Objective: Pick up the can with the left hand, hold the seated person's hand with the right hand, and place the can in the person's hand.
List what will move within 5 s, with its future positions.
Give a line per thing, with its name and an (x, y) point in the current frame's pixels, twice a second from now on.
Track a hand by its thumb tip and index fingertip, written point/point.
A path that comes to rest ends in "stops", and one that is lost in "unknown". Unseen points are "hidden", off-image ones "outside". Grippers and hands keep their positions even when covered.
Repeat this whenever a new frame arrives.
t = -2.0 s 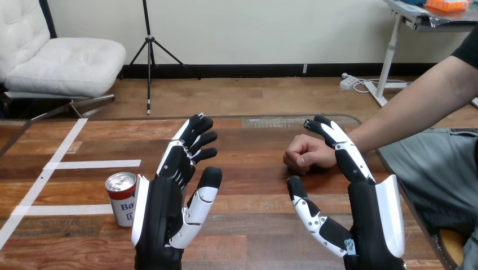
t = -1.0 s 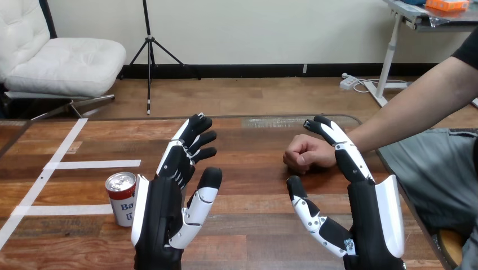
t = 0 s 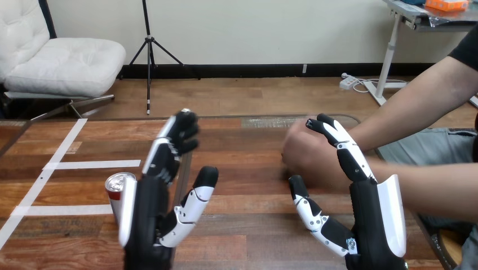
left robot hand: (211, 169)/(187, 111) (201, 165)/(153, 101) (199, 164)/(143, 93) (186, 157)/(124, 86) (184, 155)/(116, 84) (184, 157)/(119, 92) (175, 165)/(115, 109) (168, 185)/(120, 132) (168, 192)/(127, 139) (168, 194)/(129, 139) (164, 194)/(125, 139)
human hand on the left: (295, 132)/(288, 144) (289, 159)/(284, 171) (291, 163)/(285, 172) (291, 164)/(286, 173) (292, 165)/(287, 175) (292, 166)/(287, 175) (293, 167)/(287, 177) (295, 169)/(290, 178) stops

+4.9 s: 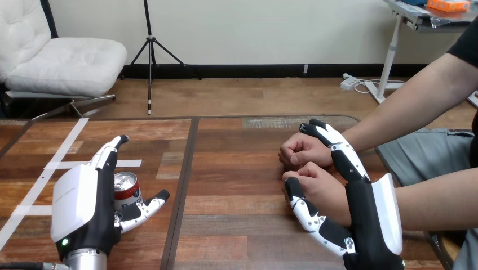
left robot hand: (166, 193)/(126, 138) (159, 195)/(122, 141) (152, 198)/(119, 143) (146, 200)/(115, 146) (139, 202)/(114, 148) (144, 198)/(122, 144) (149, 198)/(128, 145) (153, 199)/(133, 147) (154, 202)/(135, 153) (155, 207)/(139, 160) (154, 213)/(140, 168)
right robot hand: (291, 180)/(301, 127) (291, 180)/(301, 128) (291, 180)/(300, 128) (291, 180)/(300, 129) (289, 181)/(296, 132) (289, 181)/(296, 133) (289, 182)/(295, 135) (288, 182)/(293, 137) (288, 183)/(293, 139) (287, 183)/(291, 140) (287, 184)/(290, 141)

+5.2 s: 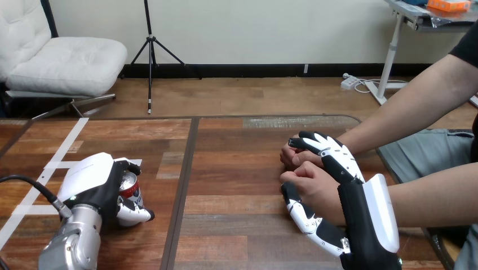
left robot hand: (152, 216)/(139, 172) (154, 209)/(140, 172) (155, 203)/(141, 172) (156, 197)/(141, 170) (158, 191)/(143, 165) (160, 186)/(144, 161) (161, 183)/(146, 158) (161, 184)/(145, 158) (158, 190)/(144, 163) (149, 215)/(138, 179) (144, 225)/(135, 185)

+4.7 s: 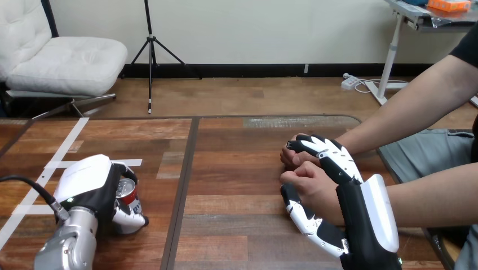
red and white can: (125, 206) (127, 207) (130, 208) (137, 199) (143, 190) (143, 187) (142, 188) (144, 189) (148, 187) (159, 184) (176, 179)
left robot hand: (146, 222)/(136, 183) (143, 227)/(134, 186) (149, 222)/(141, 184) (159, 207)/(147, 173) (164, 196)/(150, 164) (165, 194)/(150, 161) (164, 195)/(149, 163) (166, 195)/(151, 163) (172, 194)/(156, 162) (183, 191)/(167, 158) (199, 188)/(183, 152)
right robot hand: (286, 186)/(288, 145) (287, 186)/(288, 145) (287, 187)/(289, 146) (287, 188)/(289, 147) (288, 188)/(289, 147) (288, 188)/(289, 147) (288, 188)/(289, 147) (288, 188)/(291, 146) (290, 187)/(297, 141) (301, 186)/(321, 122) (326, 186)/(356, 103)

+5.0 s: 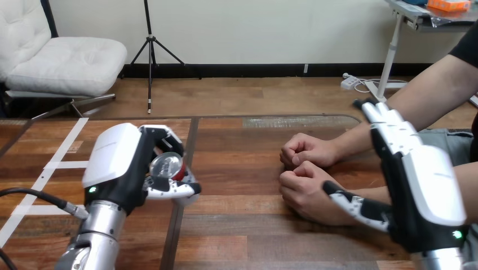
red and white can: (176, 179) (190, 172) (199, 175) (202, 175) (204, 176) (205, 177) (206, 177) (206, 178) (205, 179) stops
left robot hand: (199, 188)/(183, 152) (214, 182)/(198, 145) (223, 185)/(206, 148) (226, 186)/(211, 149) (229, 186)/(213, 150) (229, 187)/(214, 150) (230, 188)/(215, 151) (231, 188)/(215, 151) (230, 189)/(214, 153) stops
right robot hand: (326, 186)/(356, 103) (351, 204)/(368, 114) (364, 222)/(367, 137) (367, 226)/(363, 148) (373, 230)/(356, 156) (372, 233)/(352, 164) (371, 235)/(347, 171) (371, 239)/(345, 182) (373, 241)/(347, 190) (371, 239)/(348, 191) (377, 240)/(355, 190)

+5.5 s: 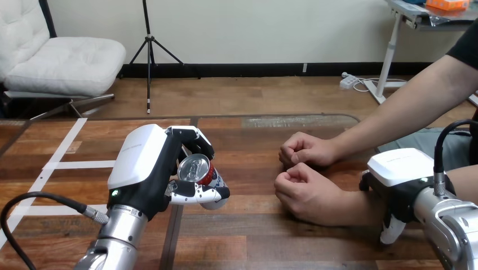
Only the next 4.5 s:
right robot hand: (385, 242)/(363, 188) (386, 244)/(365, 189) (387, 245)/(366, 190) (387, 247)/(367, 190) (383, 246)/(366, 191) (379, 242)/(364, 192) (375, 237)/(362, 190) (371, 233)/(360, 188) (368, 232)/(359, 186) (367, 231)/(358, 185)

